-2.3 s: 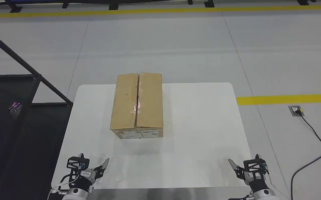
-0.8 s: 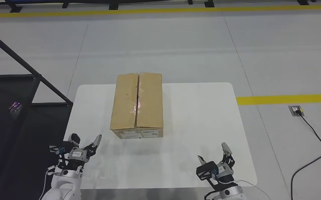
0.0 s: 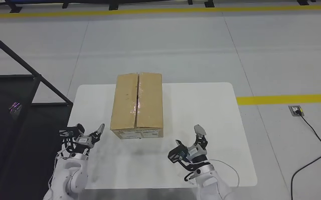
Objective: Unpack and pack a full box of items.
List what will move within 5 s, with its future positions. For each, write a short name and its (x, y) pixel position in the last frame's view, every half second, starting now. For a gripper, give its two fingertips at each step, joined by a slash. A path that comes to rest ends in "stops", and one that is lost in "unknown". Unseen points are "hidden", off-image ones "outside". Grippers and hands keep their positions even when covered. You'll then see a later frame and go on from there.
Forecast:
brown cardboard box: (137, 106) (137, 106) (139, 106) (142, 106) (144, 106) (144, 106) (144, 106) (144, 106) (146, 112) (149, 117) (150, 117)
robot's left gripper: (78, 126)/(105, 125) (87, 122)/(113, 123) (91, 122)/(117, 125) (100, 122)/(126, 128) (108, 122)/(134, 131) (101, 123)/(127, 129) (95, 123)/(121, 127) (95, 122)/(121, 127) (95, 124)/(120, 131) (109, 132)/(131, 146) (120, 134)/(141, 151)
robot's right gripper: (175, 142)/(199, 125) (168, 139)/(190, 122) (153, 145)/(172, 124) (152, 134)/(170, 115) (153, 128)/(174, 111) (156, 124)/(176, 107) (157, 118)/(166, 109) (158, 116)/(158, 115) (165, 120)/(165, 120) (166, 127)/(169, 124) (159, 155)/(180, 128)

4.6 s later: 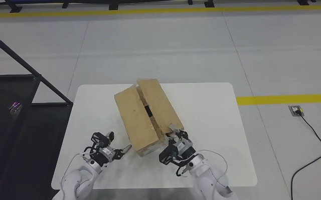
clear tape strip: (134, 86) (134, 85) (135, 85) (135, 84) (135, 84) (135, 84) (135, 85) (134, 86) (132, 88) (131, 90) (129, 93)
robot's left gripper: (111, 132)/(132, 147) (122, 134)/(143, 151) (129, 133)/(149, 152) (131, 132)/(151, 152) (105, 129)/(127, 142) (97, 128)/(120, 140) (98, 127)/(121, 140) (98, 127)/(122, 140) (97, 127)/(120, 139) (91, 125)/(115, 136) (77, 125)/(103, 127)
robot's right gripper: (162, 133)/(171, 123) (159, 158)/(180, 130) (163, 156)/(186, 128) (165, 155)/(187, 128) (162, 157)/(180, 132) (159, 154)/(174, 134) (160, 145)/(170, 133) (155, 149)/(163, 134) (149, 141)/(157, 133) (151, 140)/(152, 140) (158, 146)/(158, 146)

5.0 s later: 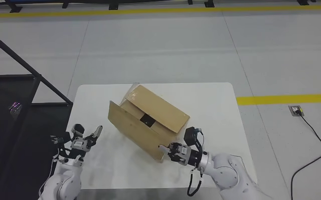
brown cardboard box: (150, 123) (151, 123) (152, 124) (153, 124) (156, 125) (159, 125) (161, 127) (164, 127) (164, 126) stops
clear tape strip: (129, 93) (130, 94) (130, 95) (130, 96) (130, 99) (130, 102) (131, 107) (131, 111) stops
robot's left gripper: (77, 125)/(103, 127) (77, 124)/(103, 123) (86, 118)/(111, 120) (91, 116)/(116, 120) (94, 118)/(119, 123) (101, 120)/(126, 128) (110, 125)/(133, 138) (108, 125)/(130, 137) (109, 124)/(131, 137) (105, 122)/(129, 133) (110, 111)/(134, 122)
robot's right gripper: (158, 146)/(158, 146) (164, 143)/(164, 143) (168, 143)/(168, 142) (169, 149)/(174, 138) (180, 160)/(187, 133) (184, 163)/(190, 133) (184, 162)/(189, 132) (176, 185)/(184, 150) (174, 179)/(185, 151) (175, 188)/(181, 154) (179, 191)/(185, 157)

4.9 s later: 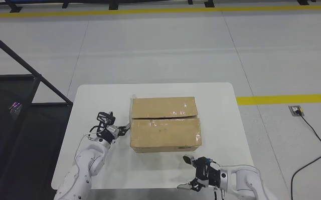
clear tape strip: (131, 112) (126, 112) (121, 112) (110, 120) (106, 126) stops
robot's left gripper: (110, 112)/(134, 123) (107, 112)/(132, 122) (95, 111)/(122, 117) (86, 117)/(115, 122) (83, 124)/(111, 127) (85, 123)/(112, 126) (79, 122)/(102, 124) (80, 124)/(99, 129) (81, 124)/(97, 129) (84, 126)/(97, 133) (86, 126)/(99, 133)
robot's right gripper: (178, 191)/(184, 156) (178, 191)/(185, 157) (177, 191)/(184, 157) (176, 190)/(182, 156) (174, 188)/(180, 154) (174, 186)/(180, 153) (179, 168)/(182, 141) (188, 154)/(186, 131) (203, 146)/(194, 126) (211, 121)/(204, 118) (207, 128)/(198, 122)

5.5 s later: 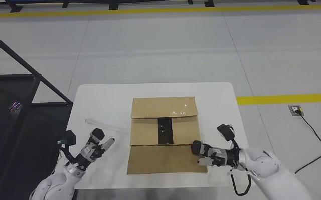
robot's left gripper: (99, 130)/(114, 141) (114, 136)/(131, 151) (113, 137)/(131, 152) (109, 134)/(127, 148) (104, 135)/(120, 147) (104, 137)/(120, 150) (101, 138)/(117, 150) (103, 139)/(119, 152) (99, 135)/(115, 146) (99, 134)/(115, 145) (101, 135)/(118, 150)
robot's right gripper: (200, 163)/(192, 145) (197, 172)/(189, 151) (207, 152)/(192, 136) (188, 122)/(184, 127) (187, 101)/(184, 114) (183, 76)/(180, 92) (173, 71)/(179, 84) (174, 73)/(178, 86) (159, 99)/(164, 105) (148, 111)/(157, 118) (149, 101)/(148, 113)

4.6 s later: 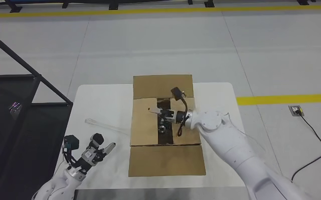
robot's left gripper: (99, 135)/(115, 145) (103, 136)/(121, 152) (107, 129)/(128, 144) (95, 130)/(116, 139) (94, 136)/(116, 141) (87, 131)/(109, 137) (85, 123)/(104, 142) (141, 119)/(156, 132) (138, 119)/(154, 129) (121, 126)/(134, 123) (120, 126)/(130, 122)
robot's right gripper: (149, 108)/(156, 117) (144, 103)/(144, 113) (120, 121)/(123, 123) (126, 124)/(125, 121) (151, 124)/(143, 117) (166, 114)/(158, 111) (180, 122)/(168, 113) (222, 158)/(205, 128) (225, 154)/(205, 125) (227, 148)/(205, 122) (224, 147)/(203, 121)

